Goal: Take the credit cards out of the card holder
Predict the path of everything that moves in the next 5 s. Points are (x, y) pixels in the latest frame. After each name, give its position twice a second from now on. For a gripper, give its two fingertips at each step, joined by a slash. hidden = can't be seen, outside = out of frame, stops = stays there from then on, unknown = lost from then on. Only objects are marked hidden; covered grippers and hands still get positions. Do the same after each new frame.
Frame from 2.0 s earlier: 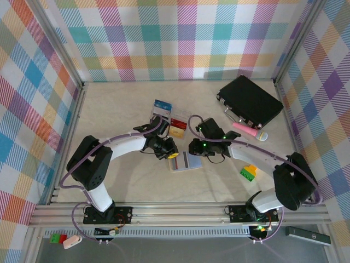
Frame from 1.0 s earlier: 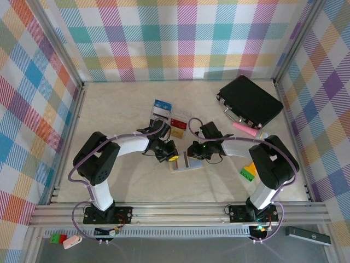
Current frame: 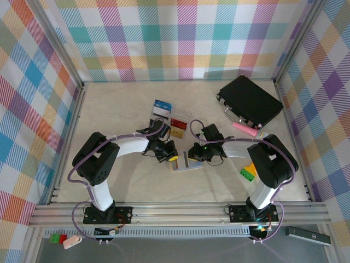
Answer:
pale pink card with black stripe: (183, 161) (183, 161) (183, 161) (184, 160) (180, 161) (182, 160) (187, 155) (187, 145) (179, 133) (177, 127) (178, 123)
robot's left gripper: (177, 158)/(177, 158) (177, 158)/(177, 158) (176, 158)/(177, 158) (174, 158)/(176, 158) (176, 160)/(177, 160) (175, 160)/(177, 160) (174, 158)/(178, 158) (165, 134)/(174, 132) (170, 125)/(177, 125) (175, 123)/(176, 123) (175, 118)/(175, 118)
robot's right gripper: (190, 153)/(191, 153) (188, 154)/(190, 154) (190, 153)/(190, 153) (192, 153)/(192, 153) (187, 152)/(189, 153) (186, 154)/(186, 155) (196, 151)/(196, 151) (193, 139)/(193, 139) (184, 124)/(184, 124) (184, 120)/(184, 120) (186, 121)/(186, 122)

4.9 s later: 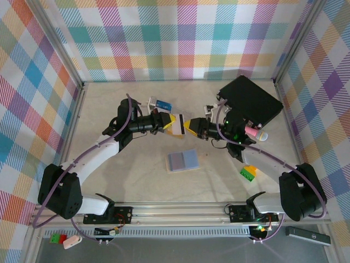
pale pink card with black stripe: (178, 124) (177, 117) (175, 115) (174, 113) (171, 111) (165, 107) (161, 107) (161, 108) (161, 110) stops
robot's left gripper: (175, 120)/(175, 120) (174, 114)/(174, 114) (174, 114)/(174, 114) (151, 125)/(163, 121) (129, 140)/(144, 134) (129, 144)/(145, 137) (130, 145)/(146, 138) (130, 145)/(146, 138) (131, 145)/(146, 138) (129, 149)/(145, 142) (128, 150)/(143, 145)
robot's right gripper: (185, 119)/(186, 121) (185, 118)/(186, 119) (187, 116)/(187, 117) (187, 118)/(187, 118) (178, 109)/(178, 109) (167, 104)/(167, 104) (168, 105)/(168, 105) (168, 105)/(168, 105) (168, 107)/(171, 103) (177, 115)/(190, 108) (182, 136)/(200, 131)

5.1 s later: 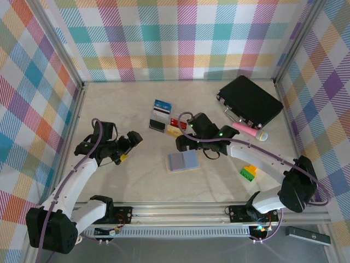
robot's left gripper: (127, 151)/(143, 145) (125, 151)/(141, 146) (128, 150)/(144, 144) (131, 148)/(146, 143) (136, 151)/(152, 146) (148, 154)/(159, 151) (168, 156)/(171, 155) (173, 162)/(174, 162) (172, 162)/(173, 162) (173, 161)/(176, 161) (153, 155)/(157, 154)
robot's right gripper: (182, 138)/(200, 134) (173, 151)/(190, 147) (178, 153)/(195, 150) (177, 156)/(194, 152) (178, 157)/(194, 154) (183, 156)/(193, 154) (186, 155)/(194, 154) (187, 155)/(194, 154) (200, 150)/(208, 150) (197, 145)/(206, 145) (174, 155)/(180, 153)

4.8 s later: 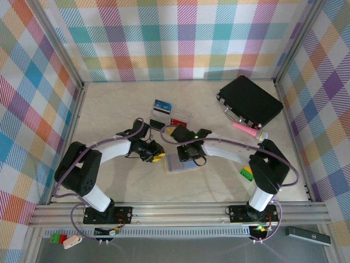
robot's left gripper: (161, 157)/(164, 156) (151, 155)/(155, 153) (151, 155)/(155, 153) (151, 155)/(155, 154) (158, 157)/(162, 156) (169, 158)/(171, 158) (171, 158)/(172, 158) (170, 159)/(171, 159) (169, 159)/(170, 159) stops
robot's right gripper: (184, 151)/(190, 150) (173, 161)/(179, 158) (176, 159)/(177, 158) (184, 155)/(186, 154) (196, 151)/(202, 151) (183, 149)/(185, 149) (182, 152)/(183, 152) (184, 152)/(186, 153) (183, 153)/(185, 153) stops

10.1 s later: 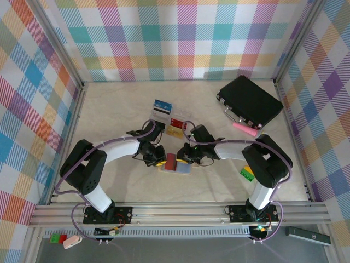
red card with black stripe: (171, 162) (171, 162) (171, 163) (172, 164) (174, 166) (178, 167) (179, 167) (178, 166) (178, 161) (178, 148) (177, 136)
robot's left gripper: (164, 163)/(165, 163) (164, 164)/(165, 164) (164, 164)/(165, 164) (165, 159)/(167, 159) (171, 159)/(172, 159) (170, 161)/(172, 161) (171, 160)/(174, 160) (173, 162)/(174, 162) (173, 162)/(174, 163) (163, 147)/(171, 147) (168, 133)/(177, 133)
robot's right gripper: (177, 155)/(179, 155) (177, 157)/(179, 159) (177, 158)/(178, 158) (179, 159)/(179, 159) (181, 162)/(181, 162) (186, 164)/(186, 164) (187, 164)/(187, 164) (182, 158)/(184, 159) (184, 158)/(184, 158) (191, 147)/(191, 147) (183, 127)/(184, 127)

